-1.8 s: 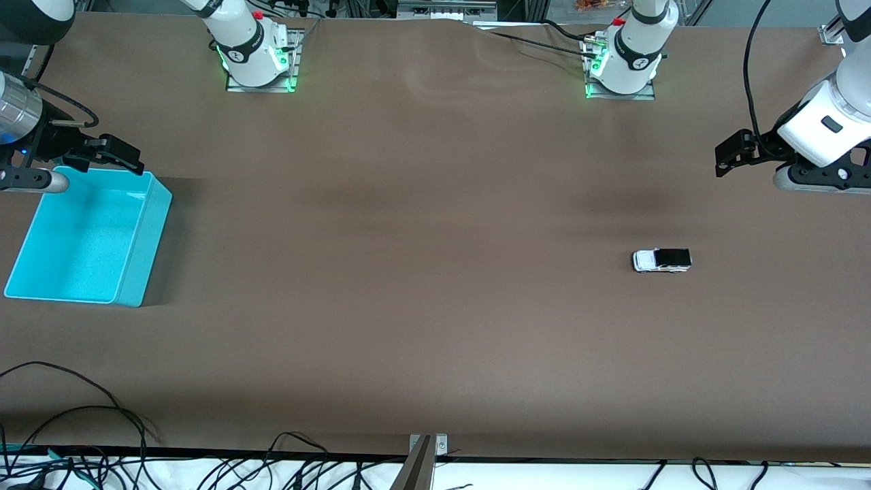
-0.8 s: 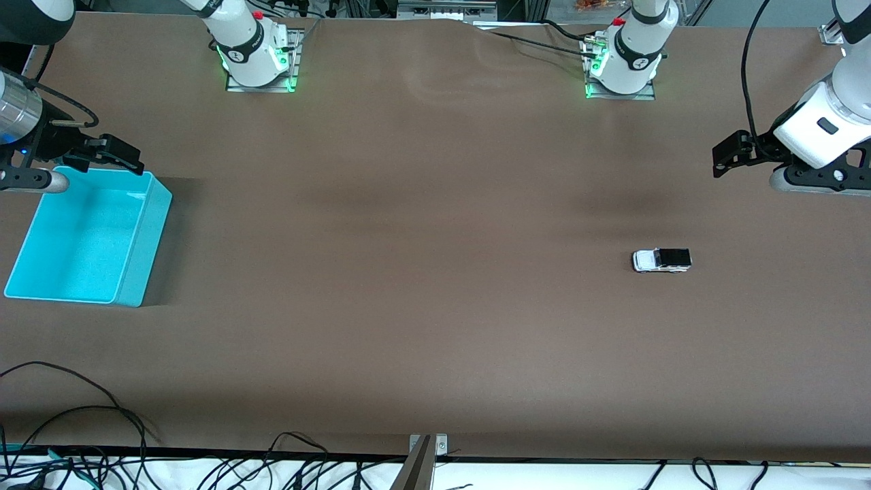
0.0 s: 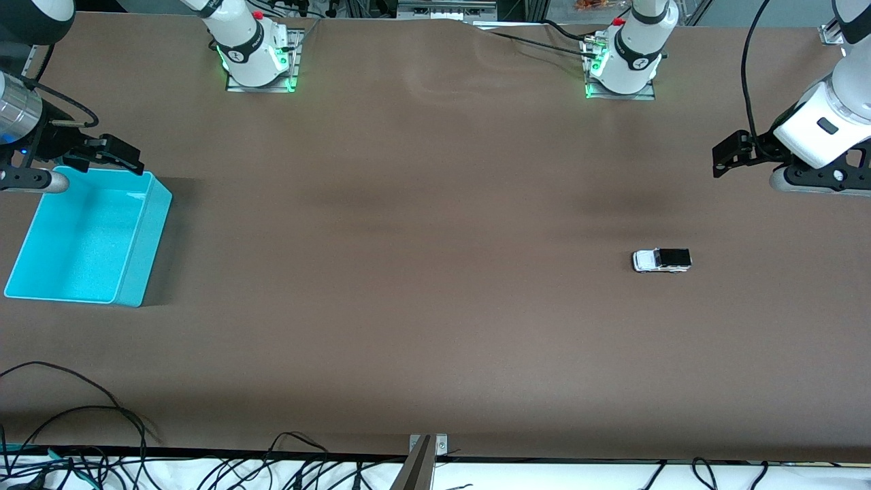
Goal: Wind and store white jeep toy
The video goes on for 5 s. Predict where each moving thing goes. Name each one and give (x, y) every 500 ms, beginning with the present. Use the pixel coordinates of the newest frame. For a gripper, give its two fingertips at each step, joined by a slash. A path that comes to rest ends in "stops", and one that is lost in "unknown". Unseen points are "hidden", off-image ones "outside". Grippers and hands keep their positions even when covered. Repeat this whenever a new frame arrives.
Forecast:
robot's left gripper: (717, 171)/(771, 175) (715, 171)/(769, 176) (715, 171)/(768, 176) (715, 171)/(768, 176) (704, 169)/(754, 179) (702, 194)/(739, 221) (692, 234)/(710, 271) (680, 239)/(685, 276) (667, 239)/(670, 274) (664, 244)/(665, 274) (661, 250)/(661, 269)

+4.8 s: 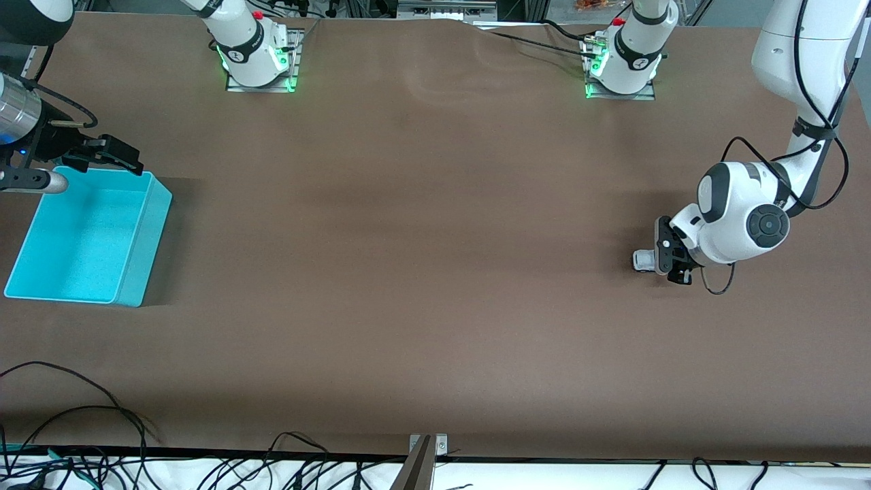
white jeep toy: (661, 260) (660, 259) (680, 260) (717, 258) (754, 256) (751, 255) (716, 253) (637, 249) (551, 244) (445, 240) (341, 236)
robot's left gripper: (662, 251)/(662, 269) (661, 250)/(661, 269) (682, 250)/(682, 269) (724, 248)/(725, 267) (754, 247)/(755, 265) (749, 243)/(750, 270) (775, 243)/(775, 281) (752, 222)/(761, 259) (708, 220)/(727, 253) (666, 194)/(700, 218) (666, 170)/(709, 189)

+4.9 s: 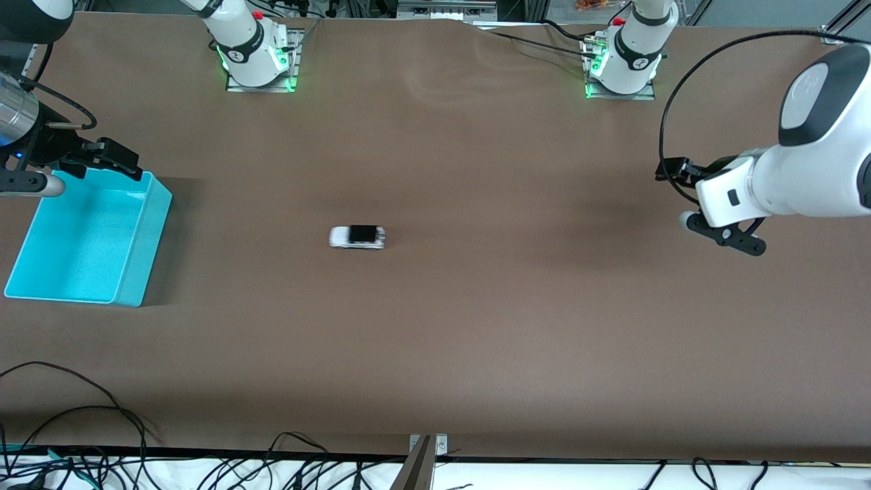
white jeep toy: (358, 237) (265, 235) (200, 233) (185, 233) (184, 233) (184, 233) (184, 233) (185, 233) (178, 232) (143, 229) (113, 225)
robot's left gripper: (662, 173)/(704, 192) (683, 175)/(732, 188) (701, 182)/(752, 191) (711, 170)/(763, 180) (717, 169)/(771, 179) (715, 172)/(769, 181) (708, 175)/(761, 185) (706, 176)/(759, 185) stops
robot's right gripper: (86, 174)/(137, 176) (95, 176)/(146, 178) (100, 174)/(150, 176) (112, 189)/(160, 171) (137, 223)/(164, 184) (156, 241)/(167, 203) (167, 238)/(175, 203) (176, 246)/(183, 213) (188, 243)/(191, 225) (167, 249)/(170, 228) (94, 233)/(98, 211)

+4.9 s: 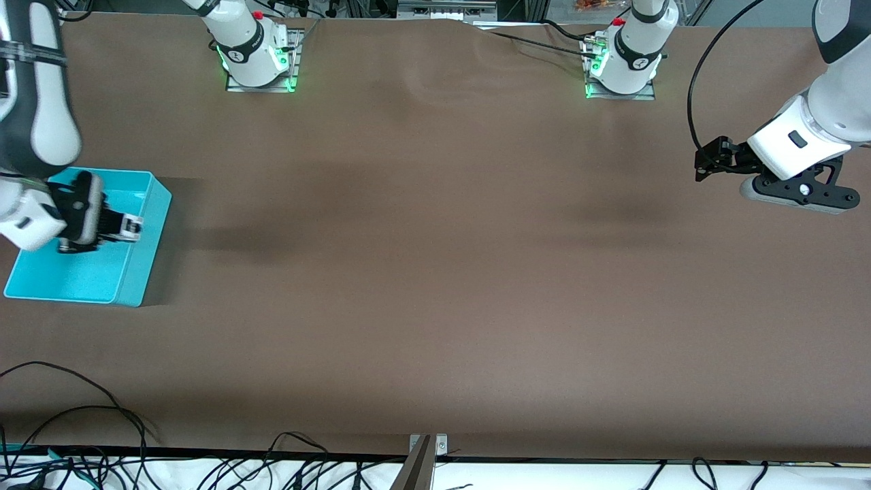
robot's left gripper: (700, 175)/(753, 185) (700, 175)/(753, 185) (700, 175)/(753, 185) (700, 175)/(753, 185) (700, 175)/(753, 185) (702, 176)/(755, 185) (702, 175)/(755, 185) (702, 175)/(755, 185) (701, 192)/(754, 202) stops
robot's right gripper: (108, 238)/(112, 216) (67, 217)/(71, 196) (99, 222)/(102, 204) (104, 227)/(109, 205) (76, 238)/(84, 201) (52, 236)/(69, 196) (48, 222)/(83, 190) (88, 210)/(136, 210) (81, 209)/(131, 215) (68, 174)/(118, 179) (74, 154)/(124, 160)

